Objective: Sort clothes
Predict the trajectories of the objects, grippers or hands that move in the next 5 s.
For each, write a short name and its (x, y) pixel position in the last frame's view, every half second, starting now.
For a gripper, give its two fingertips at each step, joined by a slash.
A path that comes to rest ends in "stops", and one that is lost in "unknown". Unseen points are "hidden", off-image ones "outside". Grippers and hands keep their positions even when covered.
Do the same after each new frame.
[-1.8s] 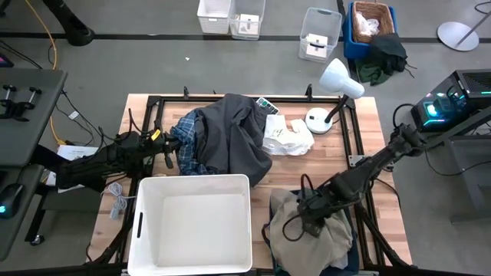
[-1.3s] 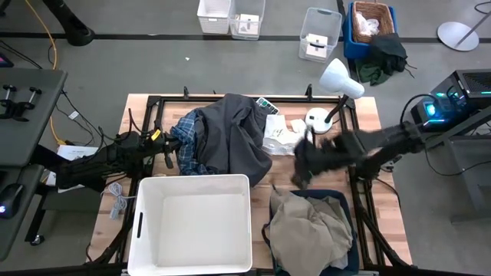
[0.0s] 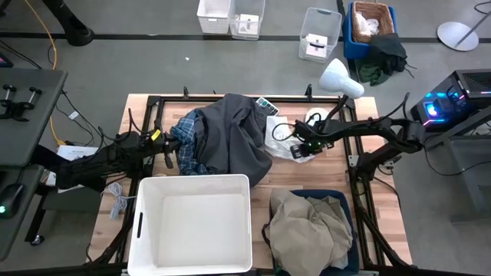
white cloth: (288, 139) (282, 144) (287, 172) (304, 212) (309, 225) stops
robot's left gripper: (187, 137)/(187, 138) (187, 137)/(187, 138) (187, 137)/(187, 138) (187, 137)/(187, 138) (187, 137)/(187, 138) (187, 137)/(187, 138) (187, 137)/(187, 138) (187, 137)/(187, 138) (164, 120)/(164, 121) (206, 119)/(209, 124) (209, 119)/(215, 127)
robot's right gripper: (305, 157)/(309, 156) (295, 154)/(295, 154) (301, 153)/(301, 153) (335, 200)/(335, 200) (312, 230)/(312, 230) (313, 240)/(318, 235) (269, 165)/(275, 159) (274, 150)/(278, 144) (279, 143)/(284, 139) (280, 140)/(286, 134) (285, 144)/(290, 137)

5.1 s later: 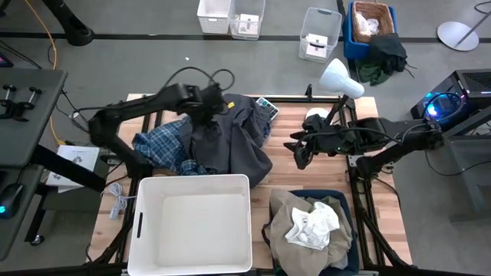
dark gray garment: (228, 139) (228, 140) (225, 137) (198, 122) (131, 107) (183, 157) (175, 206) (173, 227) (205, 225) stops
robot's left gripper: (209, 120)/(214, 129) (209, 135)/(211, 139) (211, 122)/(211, 122) (185, 73)/(185, 73) (98, 57)/(98, 57) (174, 130)/(174, 130) (145, 191)/(145, 191) (183, 183)/(183, 183) (191, 202)/(191, 202) (198, 180)/(196, 190) (221, 116)/(226, 125)
robot's right gripper: (285, 144)/(290, 137) (285, 138)/(292, 132) (284, 136)/(291, 131) (286, 131)/(294, 125) (289, 124)/(297, 119) (290, 124)/(298, 119) (292, 123)/(300, 119) (292, 121)/(300, 117) (291, 123)/(300, 118) stops

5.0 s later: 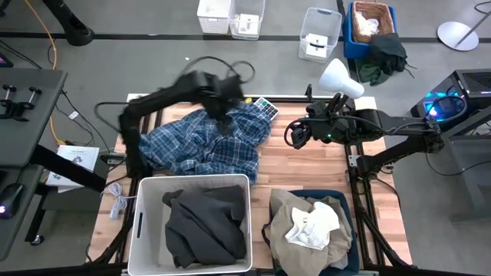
blue plaid shirt: (206, 143) (206, 143) (206, 143) (206, 143) (209, 118) (149, 103) (122, 177) (183, 211) stops
robot's left gripper: (221, 116)/(226, 125) (234, 129)/(239, 137) (227, 140)/(232, 147) (225, 151)/(226, 152) (209, 84)/(209, 84) (46, 54)/(46, 54) (29, 151)/(29, 151) (168, 162)/(168, 162) (192, 204)/(192, 204) (203, 221)/(203, 221) (202, 238)/(202, 238)

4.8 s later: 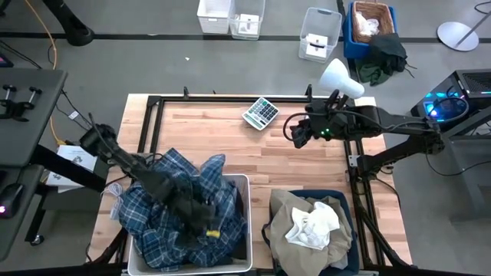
dark gray garment: (206, 226) (208, 229) (215, 226) (224, 216) (226, 212) stops
blue plaid shirt: (183, 212) (184, 214) (188, 212) (196, 206) (201, 202) stops
white plastic bin: (192, 225) (194, 227) (201, 223) (211, 213) (214, 209) stops
robot's left gripper: (203, 231)/(203, 231) (204, 240)/(204, 240) (214, 237)/(214, 237) (225, 219)/(226, 227) (208, 201)/(208, 212) (162, 203)/(168, 212) (140, 229)/(140, 242) (154, 233)/(158, 245) (156, 204)/(159, 213) (137, 206)/(137, 214) (138, 206)/(140, 217)
robot's right gripper: (291, 128)/(298, 123) (288, 133)/(296, 129) (286, 138)/(293, 133) stops

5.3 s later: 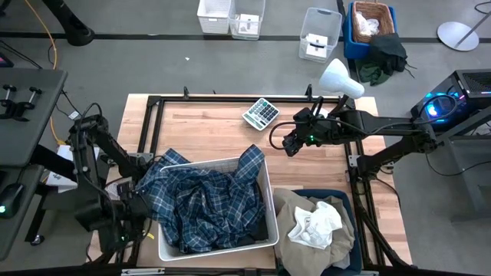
dark gray garment: (227, 212) (227, 212) (227, 212) (227, 212) (227, 212) (227, 212) (227, 212) (227, 212) (227, 212) (225, 209) (213, 215)
blue plaid shirt: (203, 202) (203, 202) (204, 199) (205, 194) (209, 193) (223, 203) (228, 202) (228, 205) (227, 207) (224, 202) (211, 209)
white plastic bin: (216, 209) (216, 209) (216, 209) (216, 209) (216, 209) (216, 209) (216, 209) (216, 209) (216, 209) (216, 204) (204, 210)
robot's left gripper: (143, 203)/(146, 217) (155, 202)/(159, 209) (151, 206)/(151, 206) (151, 153)/(151, 153) (171, 139)/(171, 139) (206, 162)/(206, 162) (214, 186)/(214, 186) (212, 219)/(212, 219) (213, 219)/(213, 219) (212, 201)/(214, 202) (209, 187)/(210, 188)
robot's right gripper: (285, 137)/(293, 132) (285, 137)/(293, 132) (285, 137)/(293, 132) (285, 137)/(293, 132) (284, 135)/(292, 130) (284, 135)/(292, 130) (284, 135)/(292, 130) (289, 144)/(296, 139) (262, 154)/(262, 154) (247, 163)/(247, 163) (235, 200)/(235, 200)

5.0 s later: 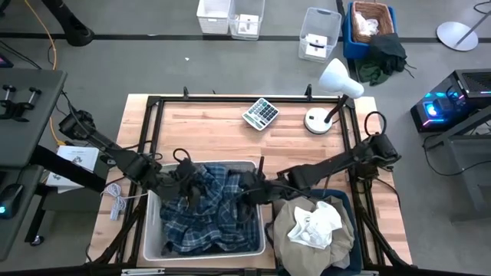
robot's left gripper: (209, 187)/(210, 188) (210, 191)/(212, 198) (205, 190)/(203, 201) (179, 134)/(178, 143) (174, 138)/(174, 138) (187, 146)/(187, 146) (185, 142)/(185, 142) (188, 145)/(188, 145) (189, 147)/(189, 148) (189, 148)/(189, 148) (187, 132)/(187, 132)
robot's right gripper: (235, 200)/(235, 200) (237, 200)/(237, 198) (244, 203)/(246, 191) (279, 161)/(283, 152) (297, 134)/(297, 134) (290, 132)/(290, 132) (294, 142)/(294, 142) (297, 152)/(297, 152) (297, 155)/(297, 155) (303, 154)/(303, 154) (310, 150)/(310, 150)

